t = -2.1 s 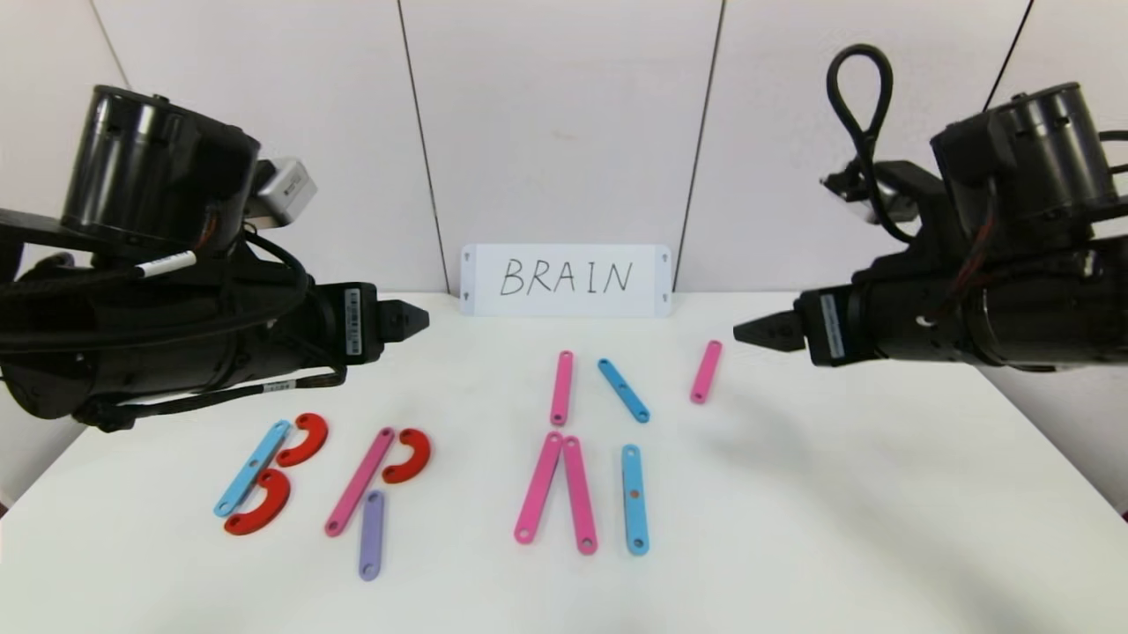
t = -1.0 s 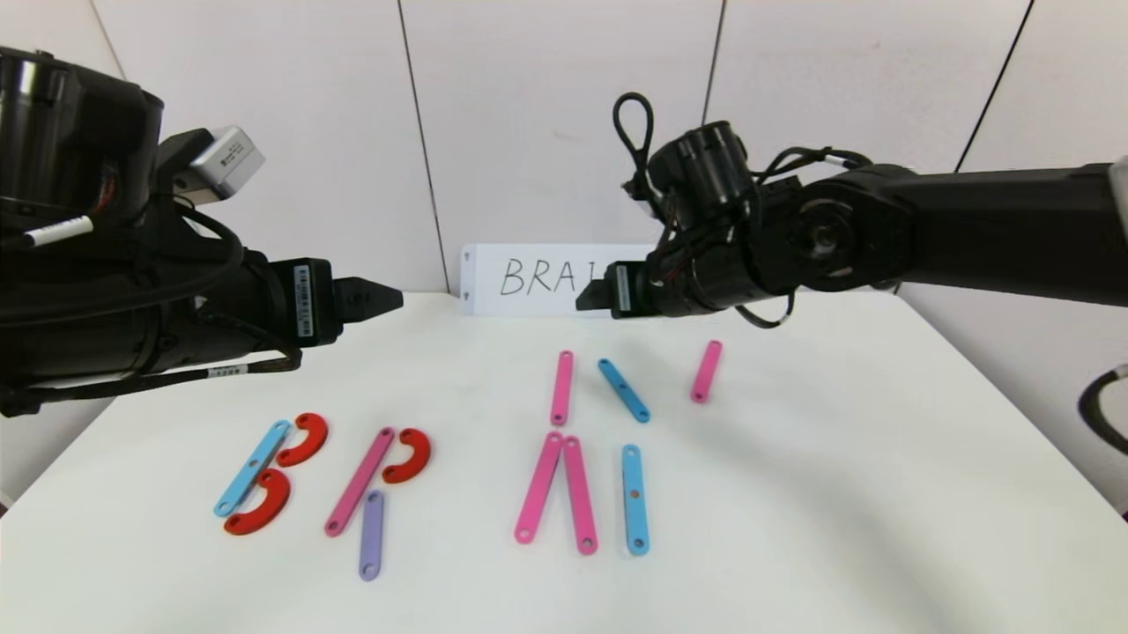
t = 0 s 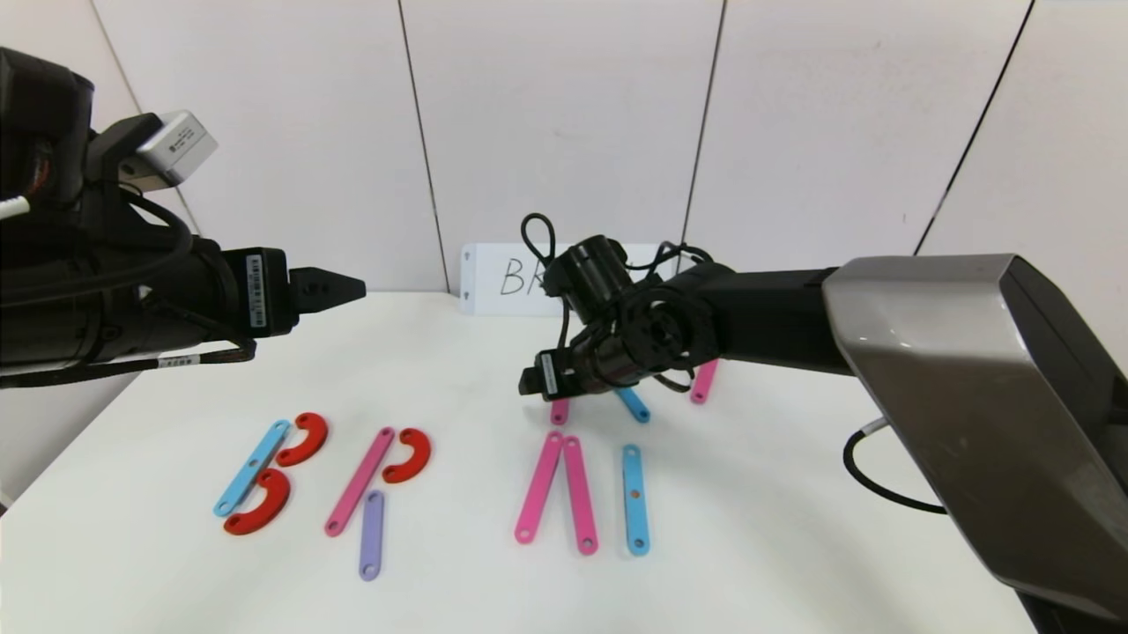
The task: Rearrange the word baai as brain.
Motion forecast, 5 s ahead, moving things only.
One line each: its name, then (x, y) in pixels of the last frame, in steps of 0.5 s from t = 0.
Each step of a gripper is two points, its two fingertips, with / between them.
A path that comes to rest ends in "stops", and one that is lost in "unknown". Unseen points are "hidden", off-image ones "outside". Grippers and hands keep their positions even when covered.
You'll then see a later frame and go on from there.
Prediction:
pink stick: (562, 387) (562, 387) (562, 387) (562, 387) (562, 387) (566, 387) (577, 372) (590, 355) (647, 301) (720, 313) (756, 379)
robot's right gripper: (531, 384)/(601, 373) (538, 388)/(606, 378) (535, 395)/(601, 383) (533, 404)/(599, 390) (537, 401)/(602, 387) (556, 398)/(586, 392) (569, 395)/(579, 392) (591, 366)/(601, 364) (651, 309)/(662, 308) (720, 321)/(734, 321) (758, 388)/(774, 389)

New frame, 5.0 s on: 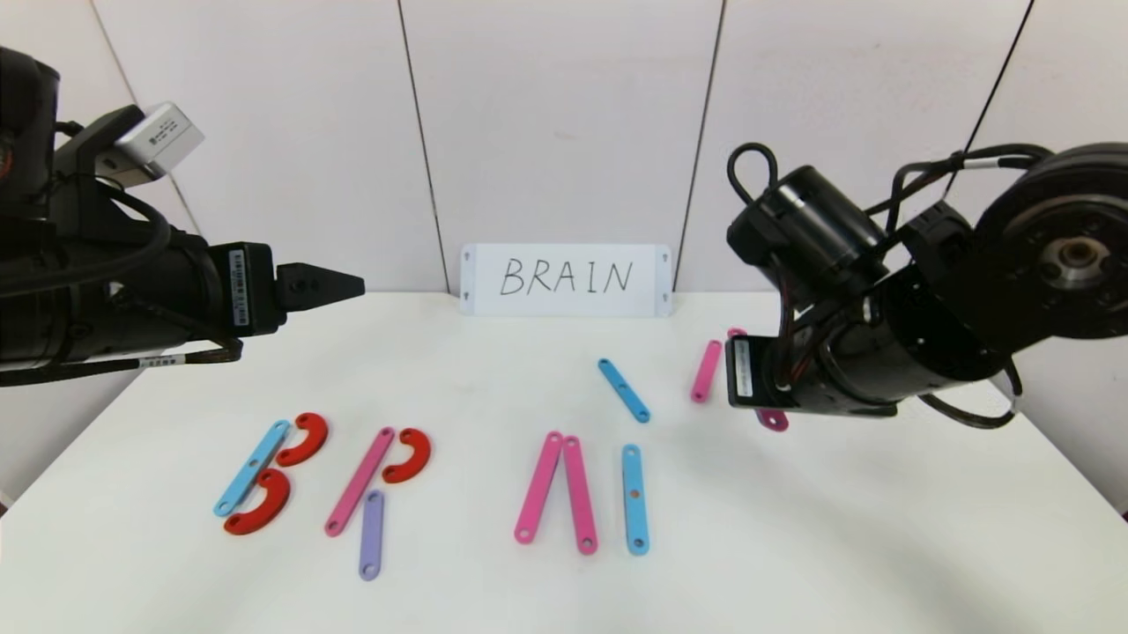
pink stick: (756, 379) (741, 412) (732, 437) (724, 460) (717, 472) (714, 483) stops
robot's right gripper: (758, 388)/(774, 389) (743, 423)/(758, 424) (728, 452)/(742, 454) (725, 470)/(739, 471) (719, 482)/(733, 483) (716, 492)/(730, 492) (716, 496)/(730, 496) (716, 500)/(732, 500) (690, 498)/(758, 500) (676, 431)/(763, 437) (646, 372)/(720, 357)

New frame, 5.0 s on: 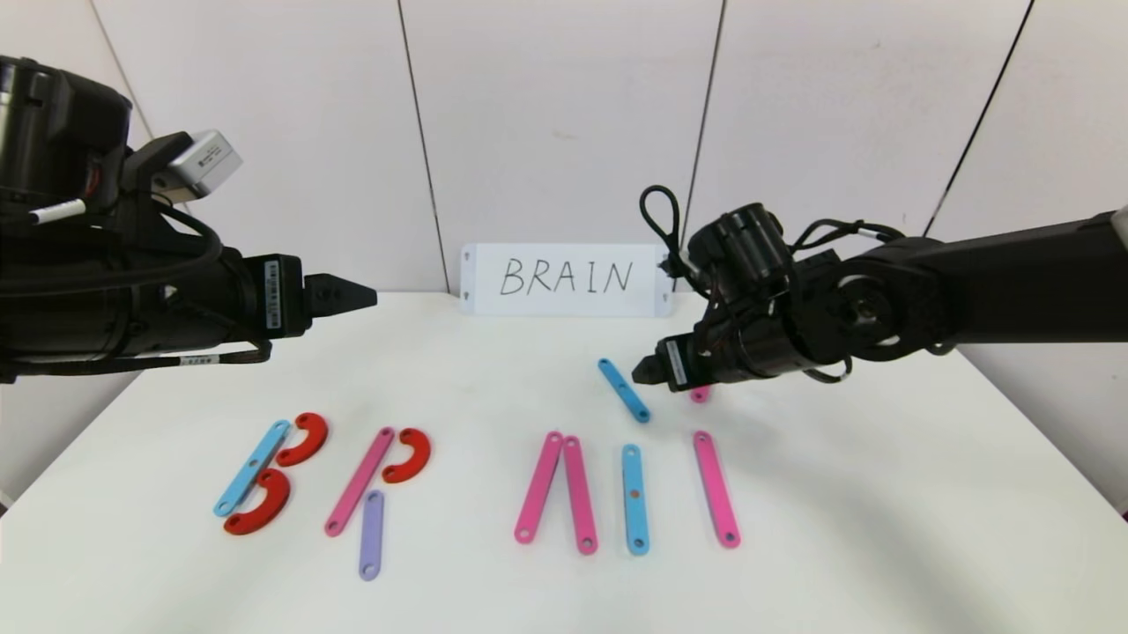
blue stick: (624, 389) (624, 389) (624, 389) (624, 389) (624, 389) (624, 389) (624, 389) (628, 388) (631, 386) (643, 380) (678, 348)
robot's right gripper: (646, 372)/(720, 357) (612, 364)/(672, 343) (602, 386)/(657, 364) (598, 394)/(652, 370) (599, 392)/(653, 368) (603, 386)/(657, 362) (603, 387)/(657, 364) (610, 386)/(651, 368) (629, 380)/(636, 377) (639, 372)/(647, 369) (667, 330)/(675, 327)

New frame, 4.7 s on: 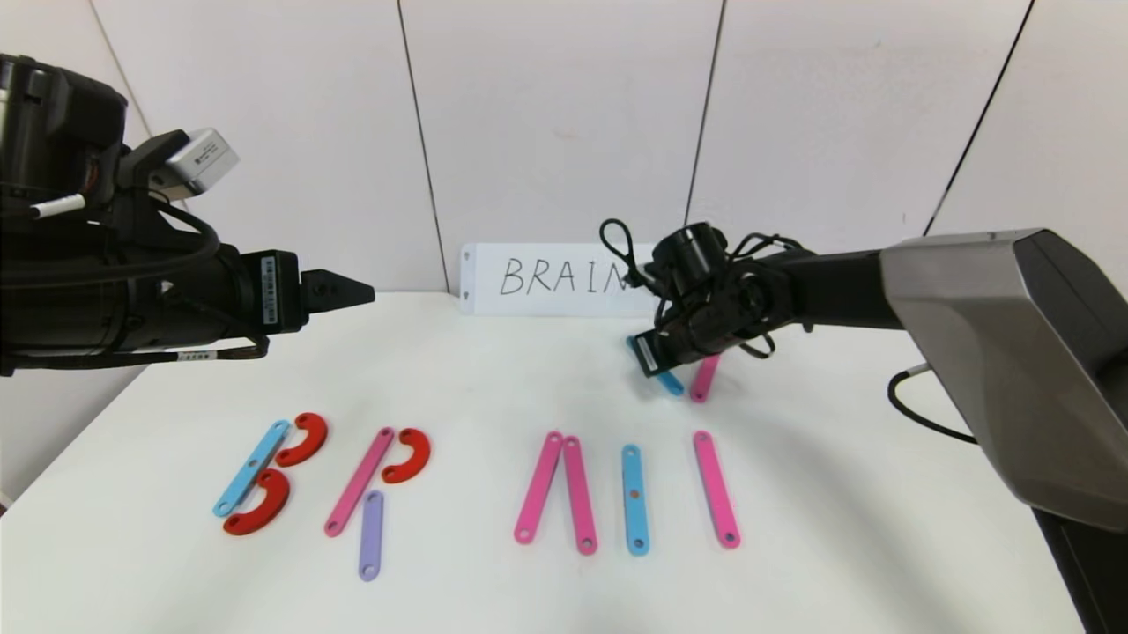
blue stick: (656, 365) (697, 333) (746, 393) (791, 458) (791, 500) (806, 502) (795, 496) (776, 492) (766, 485) stops
robot's right gripper: (649, 357)/(656, 354) (689, 321)/(698, 318) (748, 367)/(758, 364) (780, 440)/(791, 437) (776, 491)/(785, 486) (803, 488)/(811, 482) (779, 480)/(786, 474) (763, 482)/(770, 476) (757, 477)/(765, 471) stops

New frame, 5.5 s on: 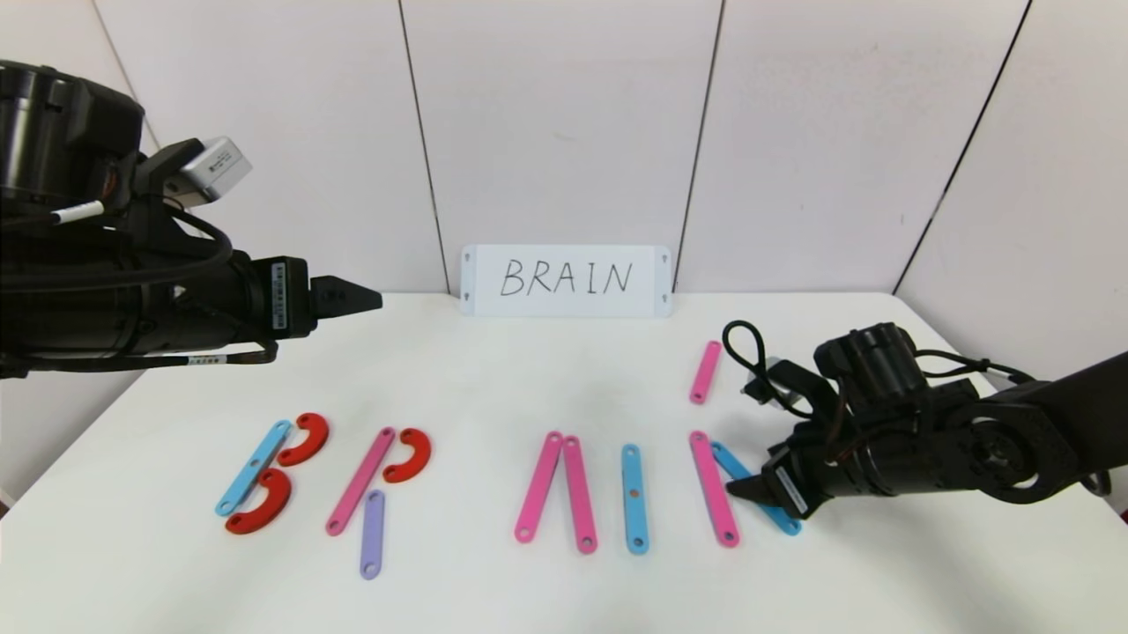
robot's right gripper: (741, 489)/(778, 458) (749, 481)/(801, 441) (735, 394)/(793, 363) (677, 325)/(743, 316) (683, 341)/(750, 336) (683, 346)/(750, 345) (683, 357)/(750, 359) (682, 358)/(749, 359) (681, 362)/(747, 363) (685, 364)/(744, 365) (709, 369)/(722, 369)

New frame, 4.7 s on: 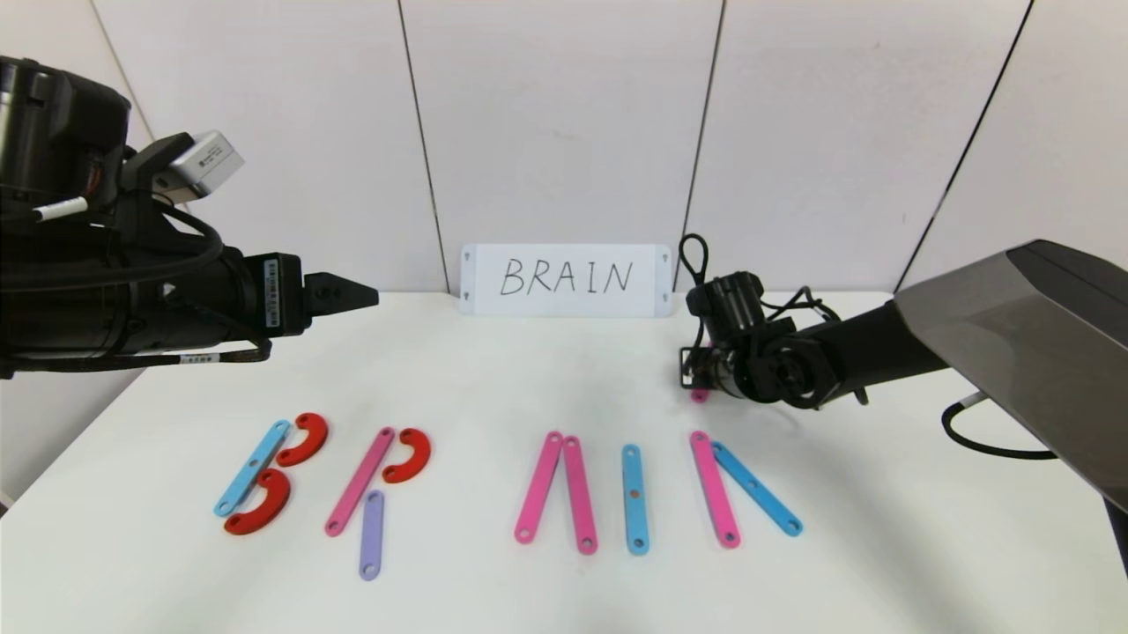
pink stick: (707, 372) (715, 373) (757, 394) (801, 415) (829, 441) (810, 454) (803, 465) (793, 472) (793, 472) (789, 469) (783, 465)
robot's right gripper: (695, 365)/(734, 366) (712, 371)/(722, 371) (738, 356)/(749, 356) (802, 373)/(815, 373) (822, 430)/(836, 430) (802, 441)/(815, 441) (797, 456)/(810, 456) (784, 461)/(796, 461) stops

